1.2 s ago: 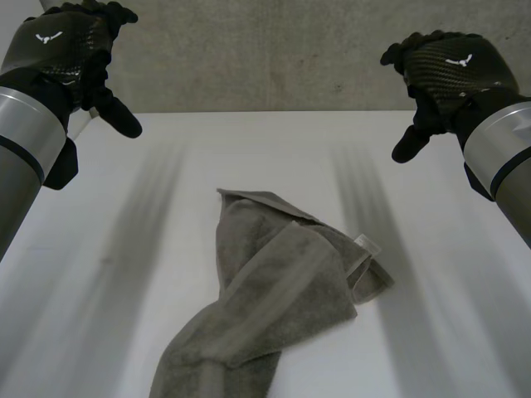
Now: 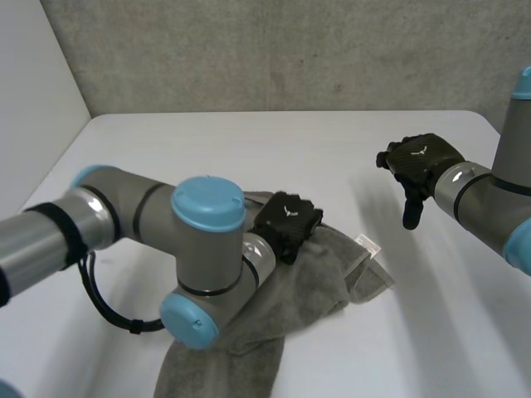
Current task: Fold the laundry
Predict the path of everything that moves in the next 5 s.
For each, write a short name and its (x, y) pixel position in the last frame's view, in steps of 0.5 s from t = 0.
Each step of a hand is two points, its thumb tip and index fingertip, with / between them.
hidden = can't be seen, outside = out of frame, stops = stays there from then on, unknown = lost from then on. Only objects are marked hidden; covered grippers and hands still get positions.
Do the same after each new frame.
gray towel: (262, 294) (244, 263) (272, 231) (299, 203) (272, 190) (231, 177) (229, 169) (277, 195) (286, 161) (263, 103) (280, 201)
left hand: (290, 260)/(318, 221) (222, 157)/(246, 117) (189, 166)/(203, 131) (161, 180)/(167, 151) (131, 105)/(138, 79) (130, 49)/(140, 23) (119, 58)/(128, 33) (121, 144)/(127, 119) (135, 133)/(140, 114) (109, 83)/(113, 73) (122, 196)/(127, 177)
right hand: (409, 226)/(380, 164) (310, 259)/(292, 224) (311, 258)/(288, 216) (343, 256)/(313, 200) (371, 280)/(348, 219) (310, 282)/(300, 225) (340, 224)/(337, 202) (420, 148)/(409, 127) (399, 132)/(385, 112) (394, 124)/(378, 100) (396, 258)/(376, 230)

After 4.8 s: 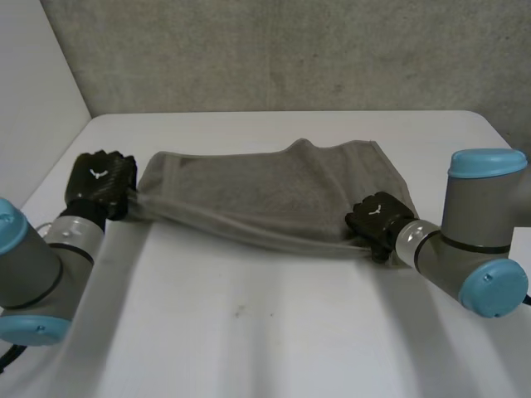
gray towel: (278, 199) (282, 203) (282, 204) (281, 202) (279, 198) (282, 212) (292, 237) (292, 217) (287, 215) (287, 215) (289, 219)
left hand: (129, 201)/(134, 182) (112, 187)/(117, 168) (115, 190)/(120, 172) (115, 190)/(120, 172) (116, 193)/(121, 175) (117, 212)/(124, 191) (118, 225)/(128, 197) (157, 176)/(164, 154) (164, 188)/(183, 131) (141, 197)/(161, 122) (144, 203)/(160, 124)
right hand: (377, 257)/(353, 232) (423, 260)/(410, 227) (419, 270)/(402, 238) (417, 260)/(404, 230) (426, 241)/(413, 222) (440, 242)/(423, 225) (458, 242)/(436, 221) (413, 183)/(402, 162) (414, 166)/(398, 117) (439, 248)/(421, 200) (361, 242)/(342, 204)

